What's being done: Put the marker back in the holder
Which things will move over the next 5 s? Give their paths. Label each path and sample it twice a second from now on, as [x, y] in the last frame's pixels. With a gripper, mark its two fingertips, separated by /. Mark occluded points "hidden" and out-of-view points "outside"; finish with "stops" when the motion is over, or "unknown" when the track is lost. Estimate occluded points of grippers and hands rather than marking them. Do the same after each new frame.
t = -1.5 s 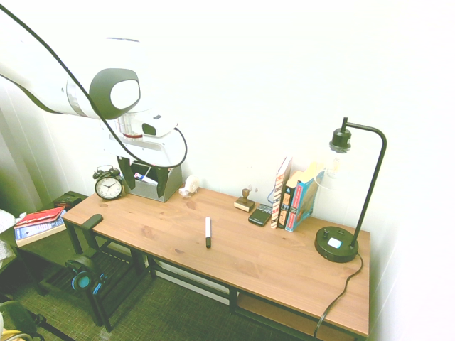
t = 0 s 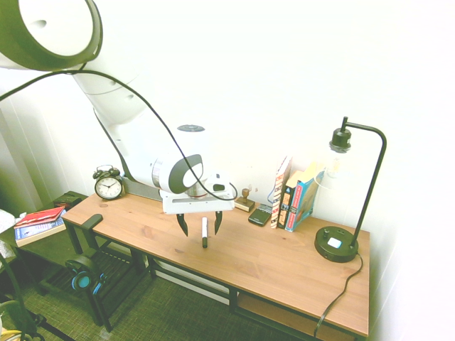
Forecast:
white marker with black cap: [205, 232] [206, 232] [207, 231] [204, 225] [146, 184] [96, 153] [110, 162] [119, 164] [127, 166] [135, 177] [135, 178]
gripper: [215, 231]/[189, 233] [216, 234]/[198, 235] [214, 235]/[206, 236] [204, 227]/[202, 227] [125, 178]/[123, 177] [91, 152]/[90, 151] [108, 160]/[108, 159] [124, 165]/[124, 164] [127, 165]/[126, 164] [131, 166]/[130, 163] [155, 173]/[147, 167]

